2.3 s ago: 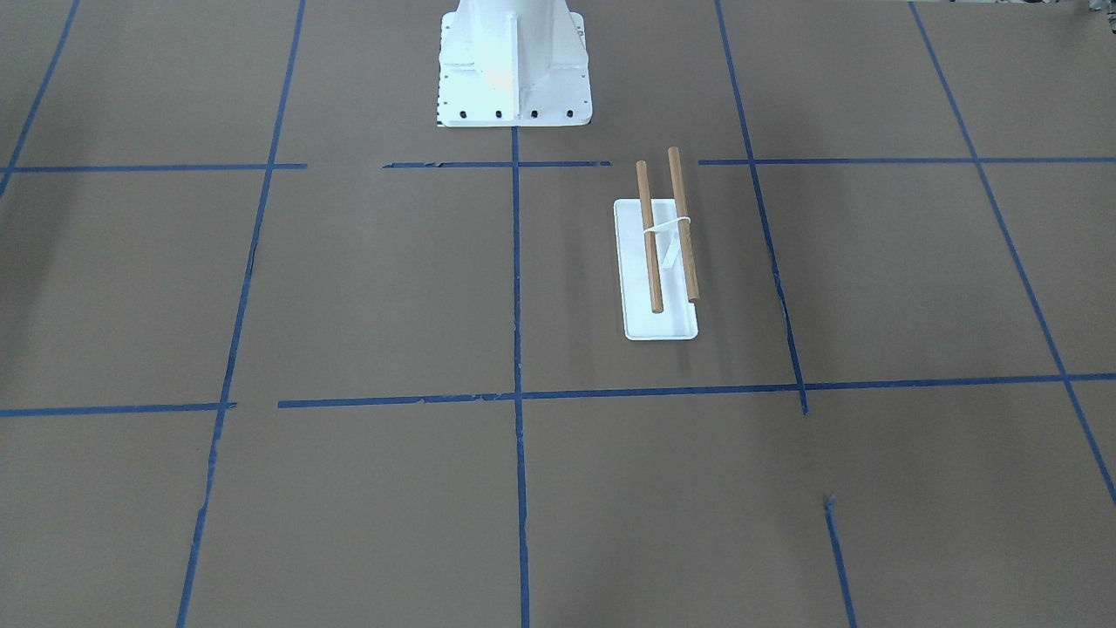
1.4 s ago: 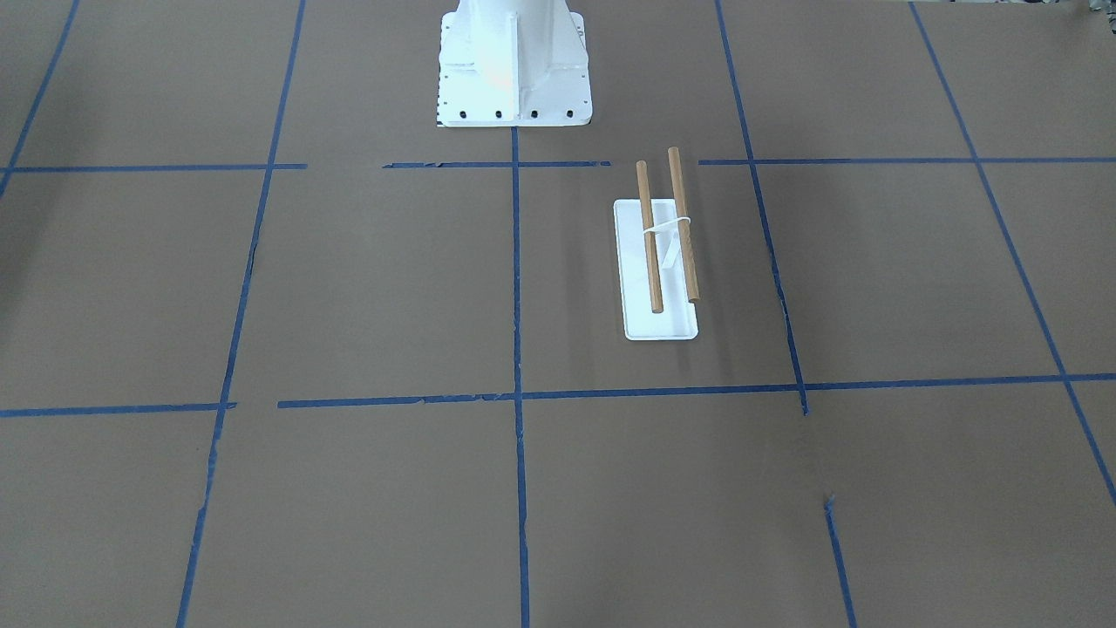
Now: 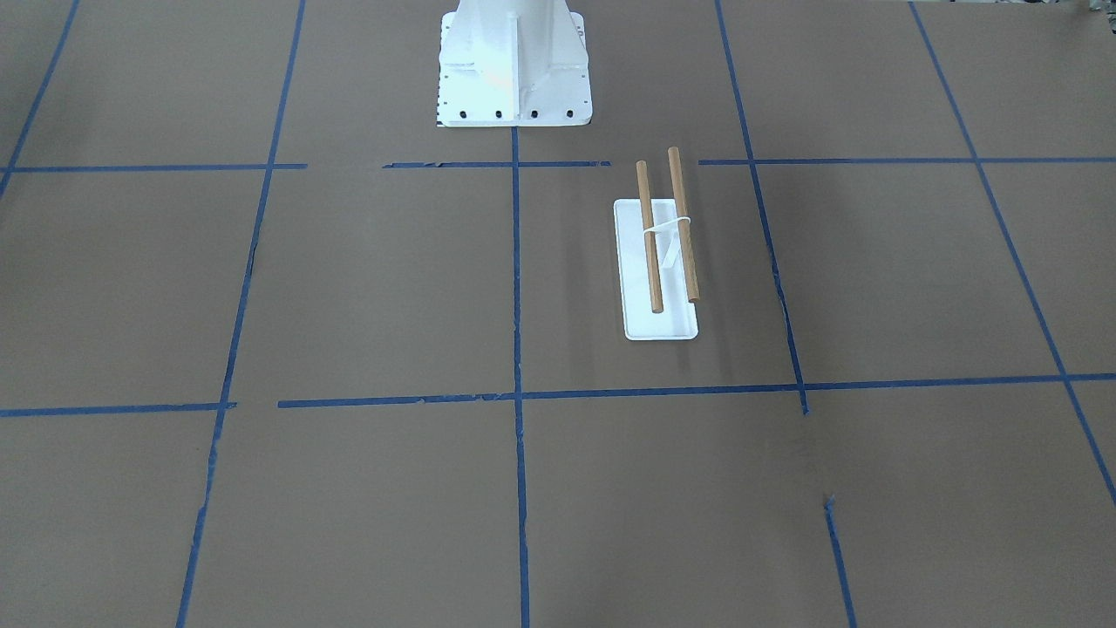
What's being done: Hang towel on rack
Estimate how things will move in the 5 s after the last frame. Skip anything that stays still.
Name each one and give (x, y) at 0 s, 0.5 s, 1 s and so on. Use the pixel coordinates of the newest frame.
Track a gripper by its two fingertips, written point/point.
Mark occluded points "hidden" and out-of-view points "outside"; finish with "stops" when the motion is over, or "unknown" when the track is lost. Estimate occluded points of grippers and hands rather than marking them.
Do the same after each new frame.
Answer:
purple towel: hidden hidden hidden hidden hidden hidden hidden hidden (144, 313) (233, 297) (322, 280)
robot's left gripper: outside outside outside outside outside outside outside outside/(1074, 266) (971, 305)/(901, 286) (732, 258)/(673, 260) (619, 244)/(571, 267)
robot's right gripper: outside outside outside outside outside outside outside outside (40, 239)/(39, 240) (183, 224)/(182, 225) (312, 193)/(311, 194)

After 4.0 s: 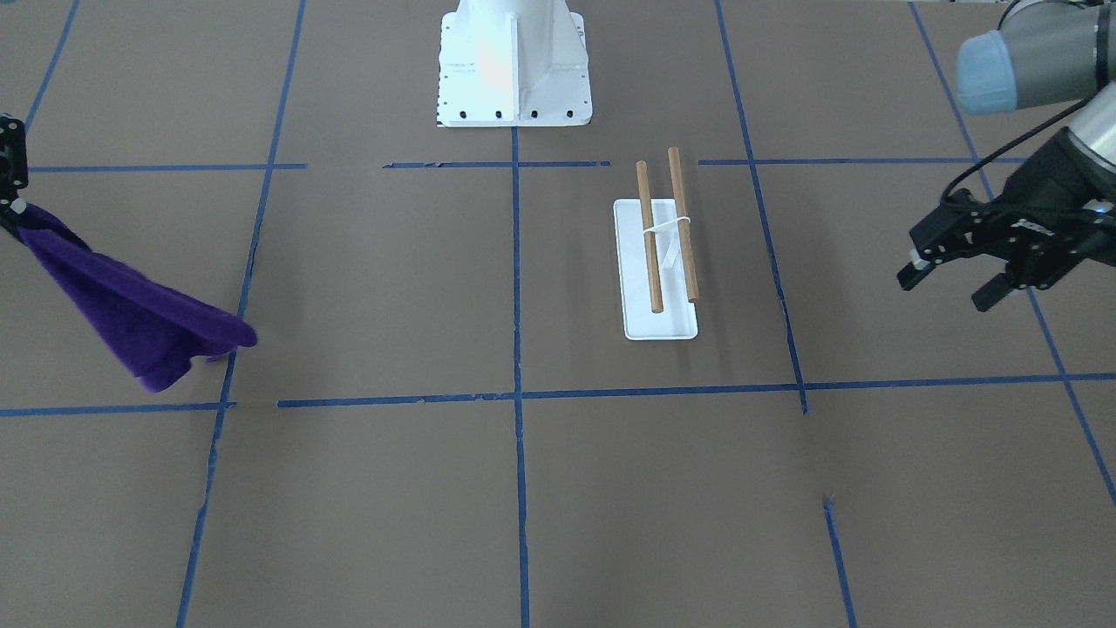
purple towel: (141, 314) (230, 297) (319, 281) (408, 264) (425, 257) (441, 250) (456, 243) (459, 241) (461, 239) (469, 242) (507, 266)
robot's left gripper: (978, 306)/(908, 286) (737, 260)/(679, 261) (622, 244)/(573, 266) (561, 250)/(528, 277) (533, 242)/(498, 271) (511, 227)/(478, 250) (500, 221)/(469, 240) (499, 219)/(468, 238) (492, 222)/(471, 235) (487, 228)/(487, 229) (508, 223)/(507, 224)
robot's right gripper: (36, 239)/(34, 240) (179, 225)/(178, 226) (309, 193)/(308, 195) (379, 175)/(378, 176) (416, 157)/(415, 158) (426, 155)/(425, 156) (431, 153)/(430, 154) (433, 149)/(432, 150) (434, 147)/(433, 148) (432, 150)/(431, 151) (421, 148)/(398, 177)

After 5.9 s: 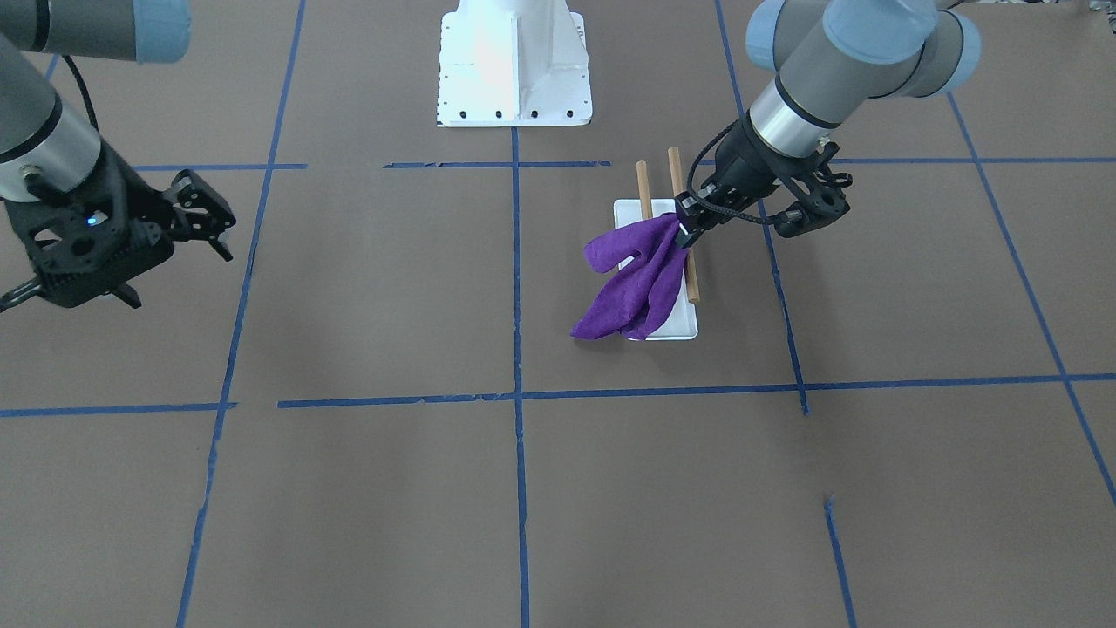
purple towel: (638, 277) (670, 276) stops
robot's left gripper: (681, 244)/(680, 244) (748, 257)/(747, 257) (762, 263)/(753, 265) (809, 261)/(754, 267) (969, 282)/(894, 274) outside/(1108, 256) outside outside outside stops
robot's right gripper: (222, 258)/(139, 301) (101, 298)/(9, 342) (75, 301)/outside (35, 306)/outside outside outside outside outside stops

